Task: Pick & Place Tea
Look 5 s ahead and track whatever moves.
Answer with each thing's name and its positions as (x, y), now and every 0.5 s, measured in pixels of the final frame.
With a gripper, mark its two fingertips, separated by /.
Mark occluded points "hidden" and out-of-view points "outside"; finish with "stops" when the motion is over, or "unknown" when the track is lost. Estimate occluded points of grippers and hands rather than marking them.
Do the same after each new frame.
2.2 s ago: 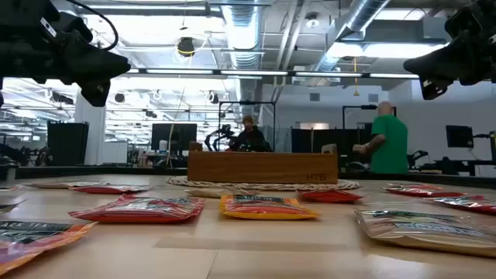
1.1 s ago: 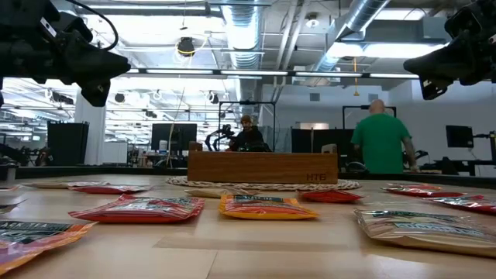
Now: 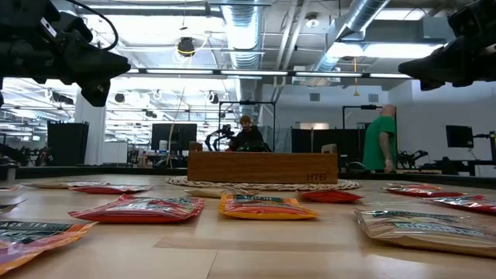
orange tea packet: (413, 187) (413, 187) (413, 187) (413, 187) (413, 187) (413, 187) (413, 187) (413, 187) (412, 186) (407, 177) (381, 147)
robot's right gripper: (398, 70)/(398, 70) (395, 71)/(395, 71) (393, 29)/(393, 29) (404, 41)/(404, 41) (418, 93)/(417, 93) (400, 119)/(391, 120) (414, 158)/(400, 157) (414, 187)/(399, 184) (414, 192)/(403, 190) (404, 185)/(403, 185) (387, 148)/(387, 148)

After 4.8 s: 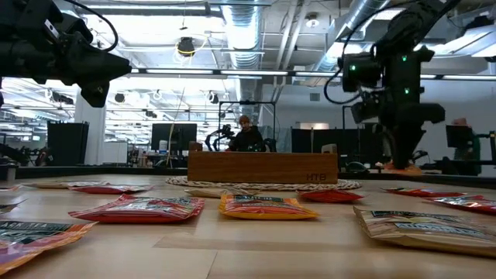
orange tea packet: (402, 170) (348, 112) (304, 119) (306, 134) (307, 147) (309, 149) (311, 150) (311, 153) (309, 157) stops
robot's right gripper: (398, 169)/(397, 169) (341, 109)/(341, 109) (300, 115)/(300, 115) (298, 121)/(298, 121) (305, 141)/(305, 141) (304, 139)/(304, 139) (309, 142)/(309, 141) (308, 146)/(308, 145) (309, 148)/(306, 139) (312, 106)/(309, 95) (359, 58)/(355, 58)

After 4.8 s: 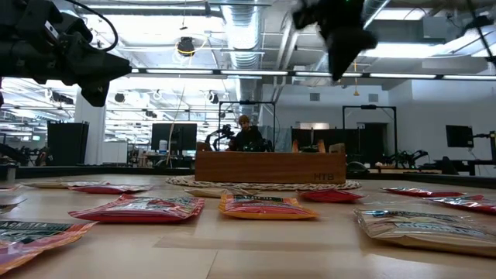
robot's left gripper: (130, 69)/(128, 65) (129, 66)/(127, 61) stops
robot's right gripper: (336, 81)/(333, 75) (383, 19)/(378, 25) outside outside outside outside outside outside outside outside outside

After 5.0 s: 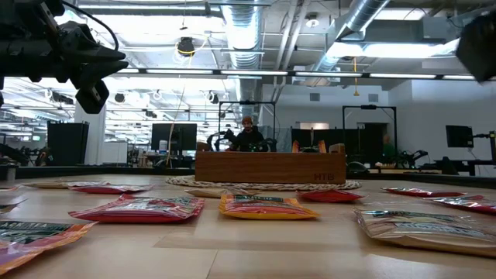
orange tea packet: hidden hidden (325, 75) (322, 91) (317, 117) (311, 131) (310, 141) (308, 154) (307, 153) (307, 155) (305, 159)
robot's right gripper: outside (485, 39)/(485, 39) (337, 62)/(337, 62) (316, 67)/(316, 67) (315, 106)/(315, 106) (308, 119)/(308, 119) (308, 128)/(308, 128) (304, 142)/(304, 142) (307, 141)/(307, 141) (311, 140)/(309, 132) (317, 85)/(315, 78)

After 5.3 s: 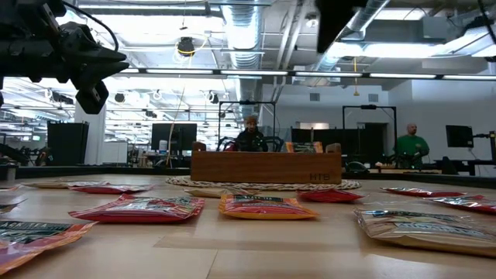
robot's left gripper: (127, 65)/(125, 60) (126, 54)/(124, 49) (125, 12)/(122, 5) (138, 31)/(136, 23) (32, 46)/(30, 37) outside (6, 109)/outside outside outside outside outside
robot's right gripper: (322, 53)/(321, 50) (387, 17)/(384, 19) (415, 74)/(414, 73) (408, 58)/(408, 65) (406, 51)/(405, 60) stops

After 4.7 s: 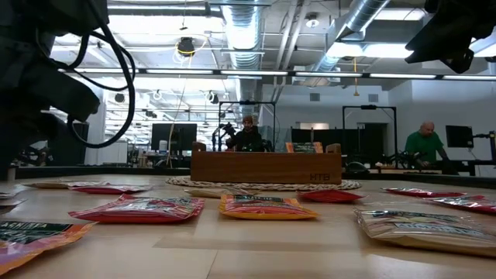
orange tea packet: (2, 193) (2, 189) (5, 190) (7, 191) (53, 154) (127, 91) (201, 45) (248, 51) (259, 53) (261, 60) (261, 66)
robot's left gripper: outside outside outside outside outside (107, 67)/(107, 67) (211, 45)/(211, 45) (255, 47)/(255, 47) (262, 49)/(262, 49) stops
robot's right gripper: (406, 50)/(405, 60) (406, 50)/(405, 60) (405, 49)/(405, 59) (405, 49)/(405, 59) (405, 50)/(405, 59) (399, 36)/(398, 47) (347, 10)/(347, 30) (300, 29)/(303, 52) (268, 34)/(270, 54) (262, 51)/(264, 61) (263, 57)/(263, 57)

